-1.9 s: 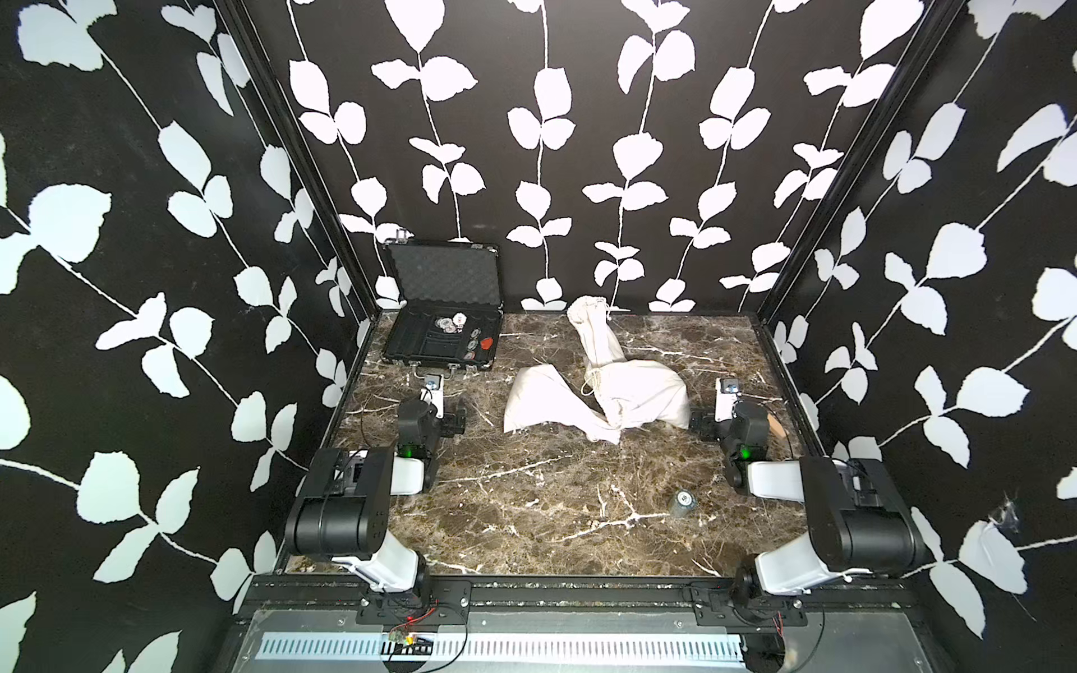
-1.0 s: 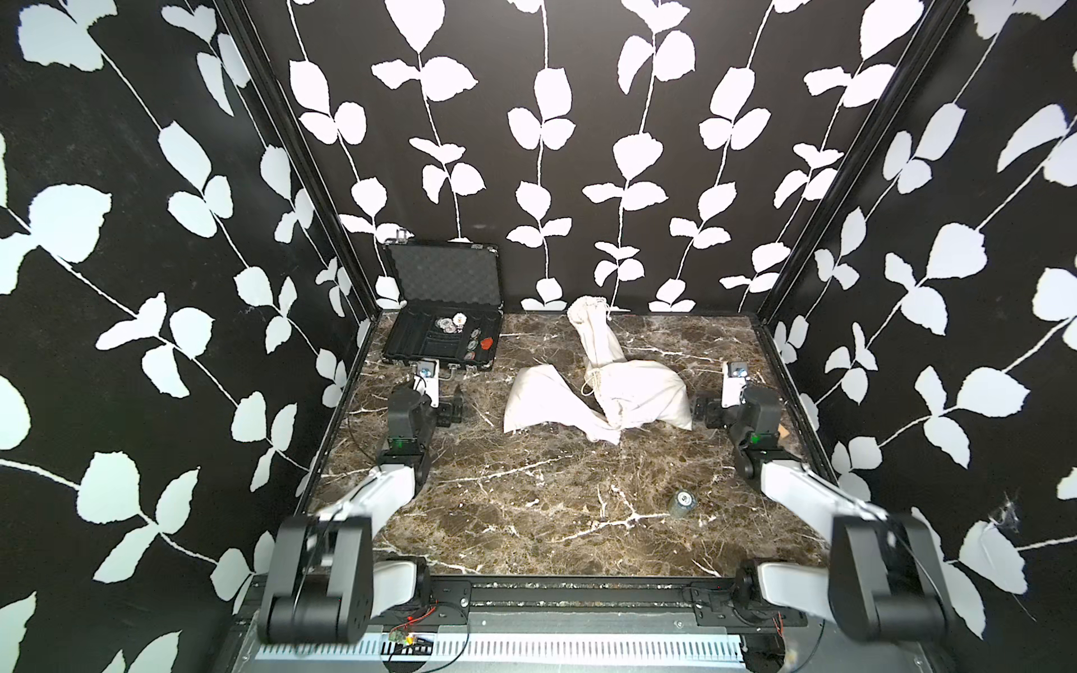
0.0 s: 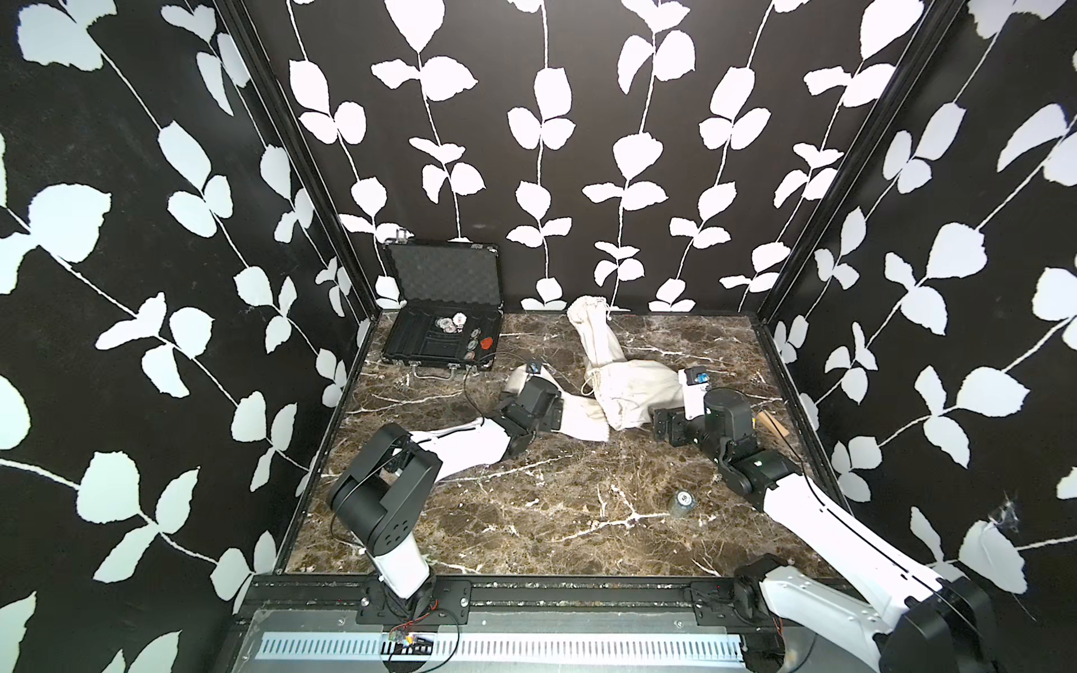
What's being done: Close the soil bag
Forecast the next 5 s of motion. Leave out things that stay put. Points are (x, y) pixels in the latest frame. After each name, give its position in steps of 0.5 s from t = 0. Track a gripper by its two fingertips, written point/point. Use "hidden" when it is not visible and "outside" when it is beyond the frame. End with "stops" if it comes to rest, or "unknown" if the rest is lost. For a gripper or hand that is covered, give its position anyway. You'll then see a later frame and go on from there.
white cloth drawstring bag: (557, 404) (500, 407) stops
robot's left gripper: (513, 399)/(552, 404) (445, 409)/(485, 404) (474, 446)/(508, 444) (492, 454)/(516, 452) (497, 440)/(497, 440) (486, 437)/(487, 437) (486, 433)/(487, 433) (485, 429)/(485, 429) (476, 426)/(476, 426) (454, 425)/(466, 421) (481, 381)/(513, 386)
robot's right gripper: (648, 405)/(687, 399) (600, 422)/(636, 400) (553, 433)/(582, 401) (538, 459)/(562, 426) (536, 454)/(557, 426) (519, 452)/(537, 426) (514, 447)/(529, 424) (515, 441)/(524, 429) (528, 439)/(528, 438) (551, 398)/(551, 398) (534, 374)/(534, 374)

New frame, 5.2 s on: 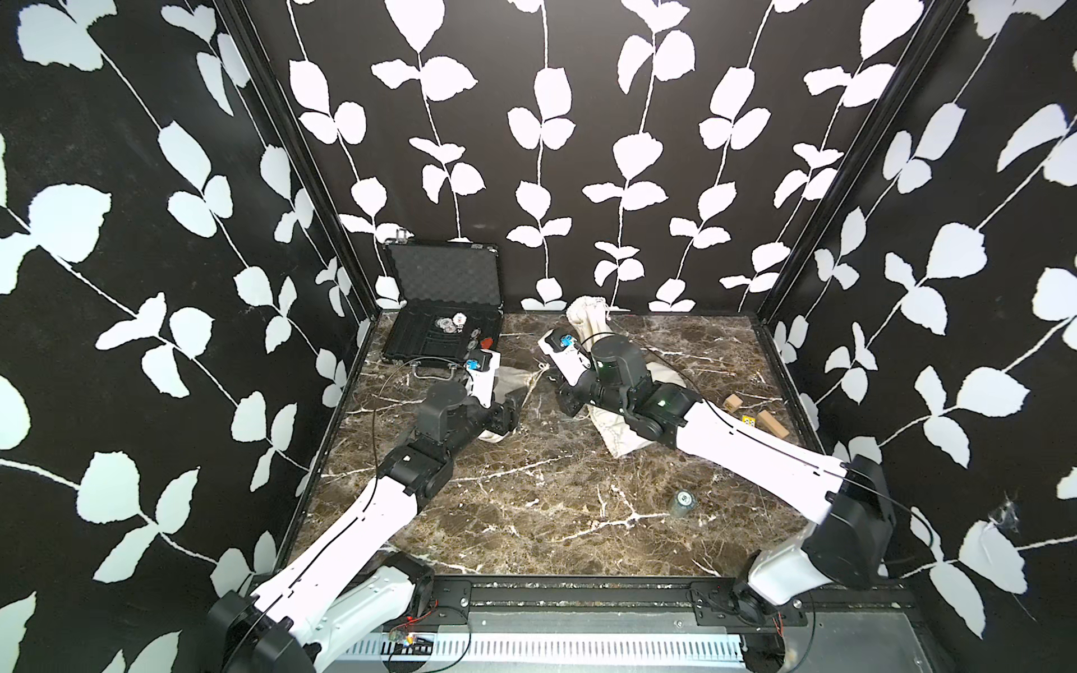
robot's left gripper: (500, 381)/(527, 390) (529, 377)/(544, 390) (543, 375)/(547, 379) (525, 382)/(529, 385) (507, 388)/(514, 390) (491, 387)/(514, 392) (488, 389)/(522, 403) (550, 364)/(571, 381) (558, 351)/(559, 352) (548, 345)/(549, 345) (548, 344)/(548, 345)
robot's right gripper: (537, 371)/(537, 371) (538, 373)/(538, 373) (538, 375)/(538, 375) (561, 379)/(561, 379) (579, 389)/(579, 389) (584, 384)/(584, 384) (575, 354)/(575, 354) (571, 351)/(571, 351) (578, 355)/(578, 355) (541, 399)/(561, 380) (524, 371)/(542, 356)

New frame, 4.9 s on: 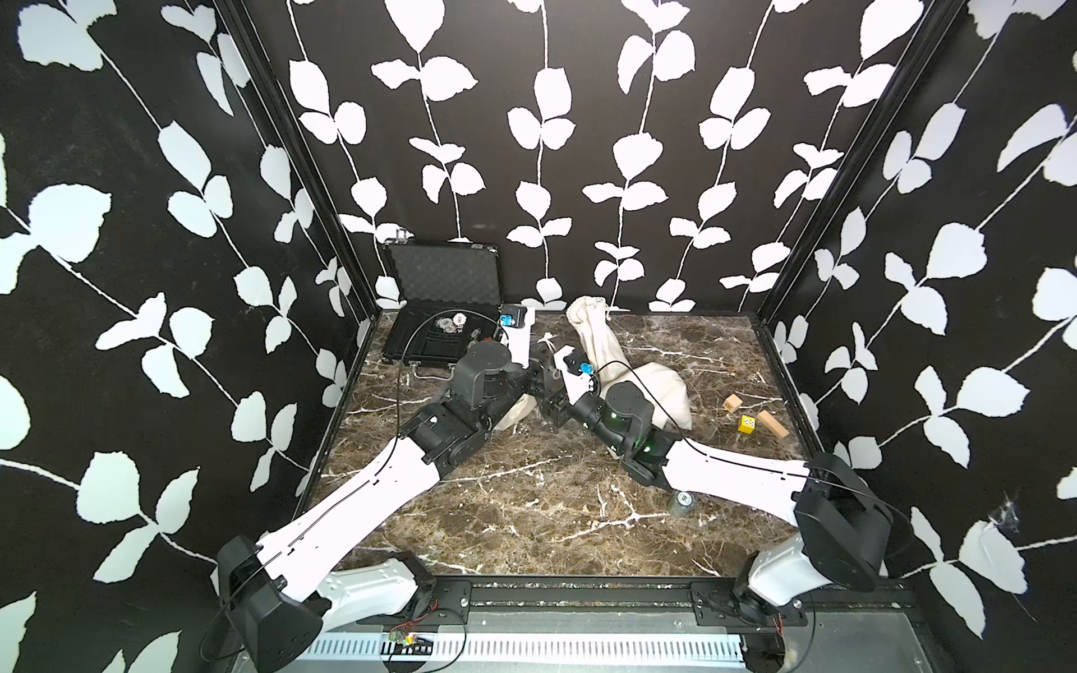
white cloth drawstring bag: (517, 400) (515, 399) (530, 399) (547, 412) (540, 416) (533, 421) stops
robot's left gripper: (548, 344)/(548, 344) (546, 343)/(546, 343) (524, 300)/(525, 300) (510, 331)/(511, 331) (521, 316)/(521, 316) (523, 315)/(523, 315) (524, 315)/(525, 315) (521, 337)/(521, 337) (496, 342)/(496, 342) (461, 357)/(462, 357) (457, 356)/(457, 356)
robot's right gripper: (522, 378)/(544, 360) (522, 355)/(526, 353) (523, 365)/(530, 362) (540, 393)/(545, 389) (511, 384)/(527, 368) (506, 363)/(524, 348) (518, 337)/(522, 335) (531, 355)/(533, 354) (508, 352)/(513, 350) (494, 363)/(498, 359) (494, 351)/(499, 346)

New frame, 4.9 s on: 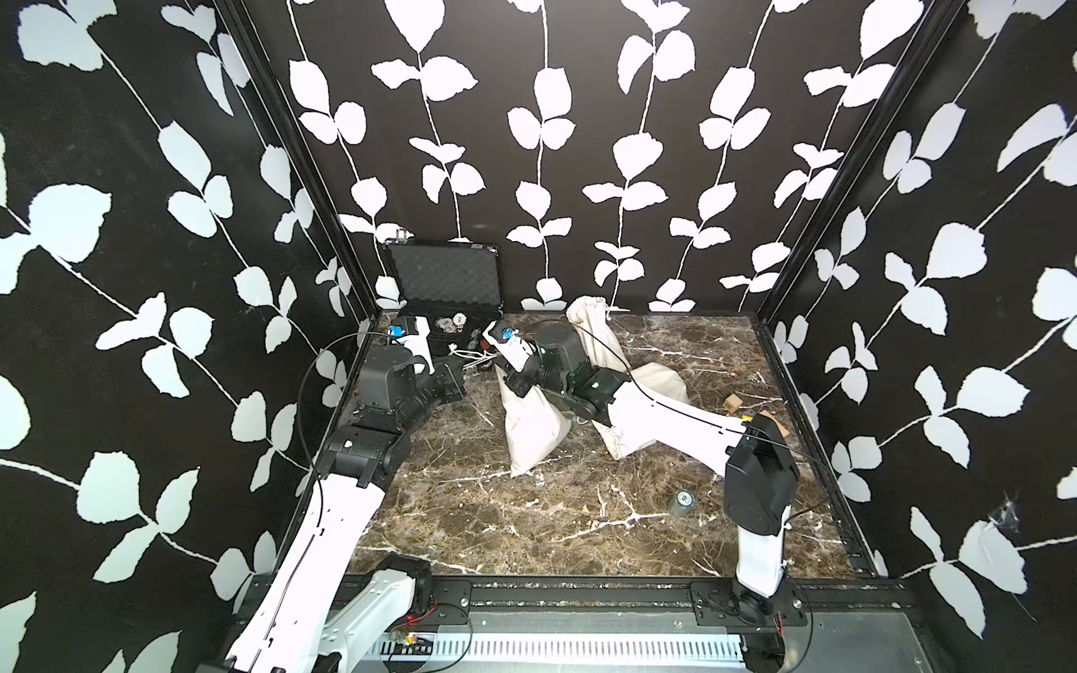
white cloth drawstring bag: (533, 424) (525, 421) (537, 394) (534, 404) (532, 414) (538, 414) (544, 416) (545, 417) (540, 421) (505, 430) (483, 436)
robot's left gripper: (457, 358)/(457, 358) (454, 368)/(455, 368) (450, 380)/(450, 380) (470, 391)/(470, 391) (479, 383)/(479, 383) (479, 382)/(480, 382) (470, 385)/(471, 385) (461, 394)/(462, 394) (443, 405)/(443, 405) (381, 409)/(381, 409) (325, 437)/(334, 429)
robot's right gripper: (494, 355)/(498, 350) (506, 371)/(510, 366) (542, 368)/(546, 364) (552, 407)/(568, 392) (500, 424)/(519, 397) (475, 412)/(489, 393) (492, 393)/(494, 390) (496, 400)/(498, 398) (490, 413)/(493, 408) (552, 406)/(570, 391) (615, 377)/(648, 363)

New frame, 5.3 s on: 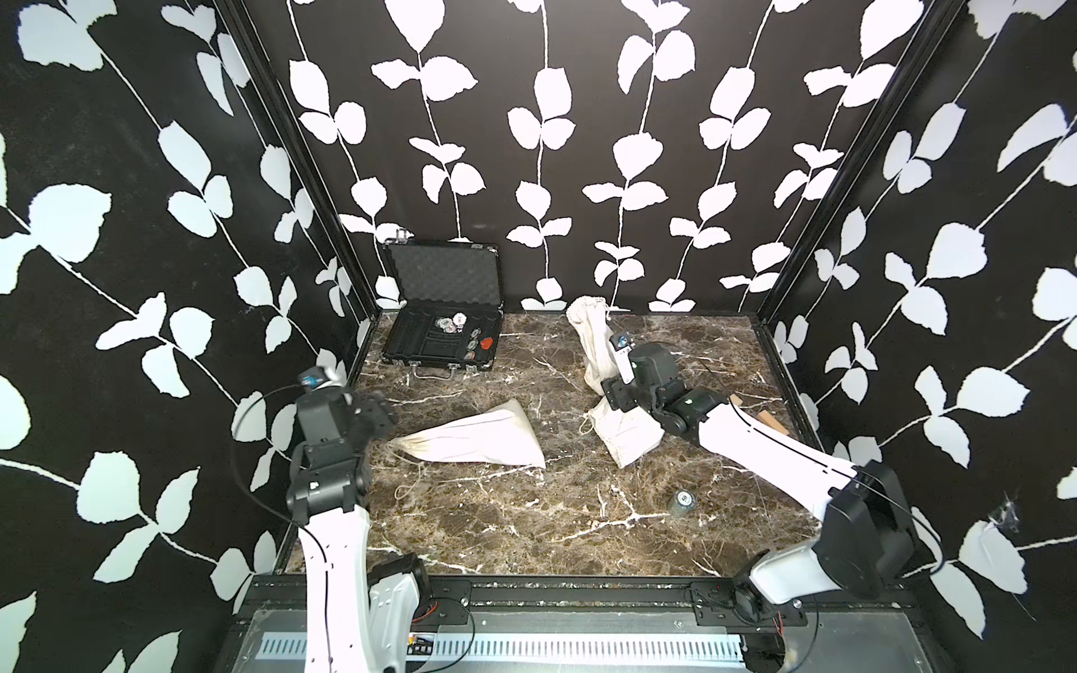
robot's left gripper: (352, 414)/(385, 395) (525, 410)/(559, 422) (571, 423)/(591, 434) (586, 428)/(593, 432) (579, 406)/(579, 406) (576, 397)/(576, 397) (567, 389)/(568, 389) (524, 376)/(525, 376) (519, 370)/(520, 370) (517, 371)/(517, 371) (492, 382)/(493, 382)
robot's right gripper: (602, 378)/(635, 363) (624, 417)/(658, 404) (627, 429)/(665, 417) (628, 427)/(666, 415) (618, 425)/(654, 409) (576, 419)/(606, 390) (593, 393)/(597, 391) (606, 399)/(620, 389) (540, 400)/(562, 375) (560, 384)/(564, 379) (581, 382)/(582, 381)

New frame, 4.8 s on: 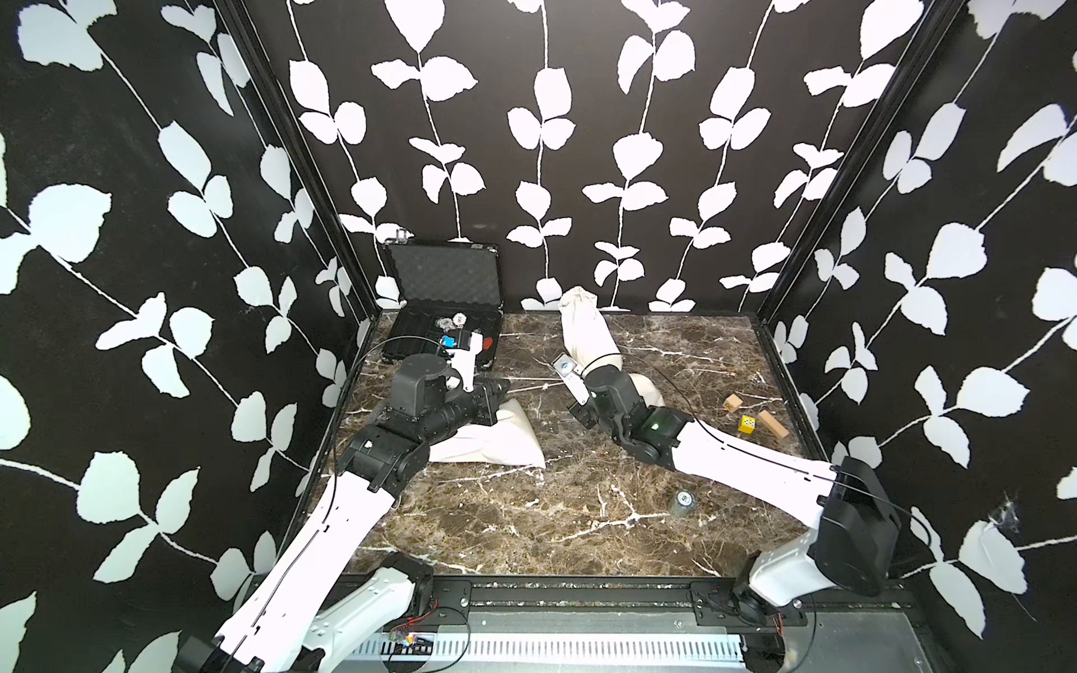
white cloth drawstring bag: (626, 407) (623, 407) (623, 421) (618, 433) (630, 398) (658, 391) (655, 424) (655, 432) stops
robot's left gripper: (504, 381)/(505, 381) (494, 384)/(494, 384) (491, 404)/(491, 404) (486, 398)/(486, 398) (467, 395)/(467, 395) (503, 392)/(504, 392) (491, 396)/(492, 396) (490, 395)/(491, 395) (487, 395)/(487, 395) (507, 415)/(508, 415) (509, 445)/(520, 446)
robot's right gripper: (576, 379)/(577, 378) (595, 374)/(597, 372) (587, 395)/(590, 393) (595, 385)/(600, 382) (664, 383)/(666, 383) (711, 375)/(711, 375) (655, 414)/(681, 400) (576, 417)/(597, 390) (562, 407)/(565, 400) (605, 405)/(607, 403) (616, 420)/(634, 404)

